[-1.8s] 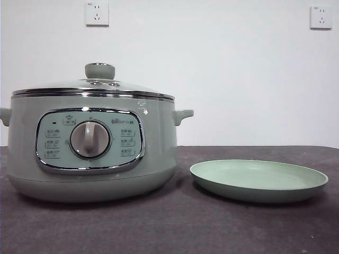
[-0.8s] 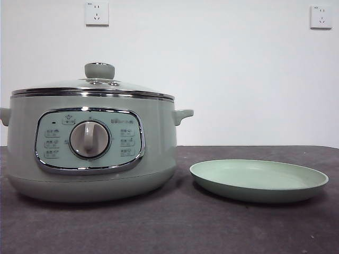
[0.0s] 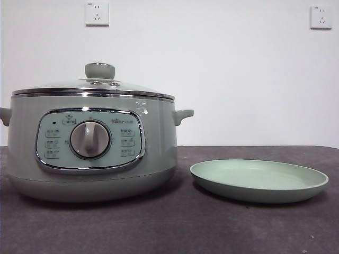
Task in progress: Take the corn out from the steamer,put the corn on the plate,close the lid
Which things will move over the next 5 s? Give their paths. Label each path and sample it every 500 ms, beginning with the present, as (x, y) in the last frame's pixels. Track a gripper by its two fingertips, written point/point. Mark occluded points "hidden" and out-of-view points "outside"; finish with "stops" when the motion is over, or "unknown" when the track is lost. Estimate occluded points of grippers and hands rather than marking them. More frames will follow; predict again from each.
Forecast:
left gripper: outside outside (33, 24)/(56, 2) (70, 44)/(100, 23) (90, 78)/(121, 67) (91, 79)/(117, 73) outside outside outside outside outside
right gripper: outside outside (289, 0)/(306, 33) (292, 0)/(309, 37) (294, 0)/(312, 39) (289, 0)/(308, 36) (228, 0)/(252, 36) (142, 28)/(179, 59) (93, 82)/(133, 96) (84, 129)/(113, 133) (93, 141)/(108, 139)

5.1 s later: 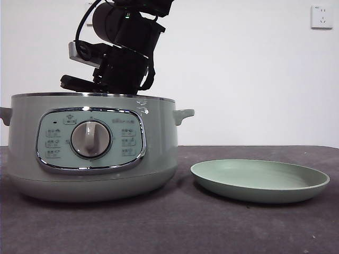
glass lid with knob: hidden hidden (34, 1) (54, 8) (57, 7) (59, 6) (59, 5) (59, 5) (64, 24) (85, 66) (94, 79)
yellow corn cob: hidden (112, 74) (197, 42) (257, 49) (265, 93) (257, 140) (253, 164) (258, 173) stops
left gripper: outside outside outside outside outside outside outside outside outside (83, 54)/(107, 51) (91, 73)/(115, 69)
right gripper: (94, 142)/(107, 139) (101, 79)/(118, 73) (185, 45)/(201, 34) (245, 53)/(262, 42) (252, 98)/(268, 86) (243, 145)/(260, 134) (239, 169)/(258, 159) (231, 173)/(270, 167) (231, 102)/(271, 103) (256, 43)/(298, 50) (275, 41)/(318, 47)

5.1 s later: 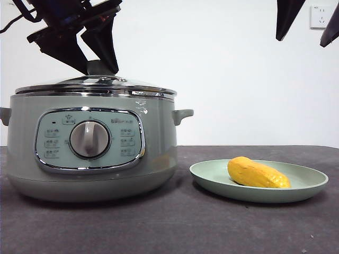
left gripper: (93, 77)/(116, 73) (89, 78)/(113, 75) (74, 38)/(108, 26) (36, 19)/(63, 7) (10, 19)/(23, 0) (3, 23)/(10, 0) outside outside outside outside outside
right gripper: (279, 40)/(323, 46) (280, 41)/(323, 47) (281, 40)/(320, 45) (293, 10)/(314, 25) (302, 0)/(315, 22) (305, 0)/(317, 25) stops

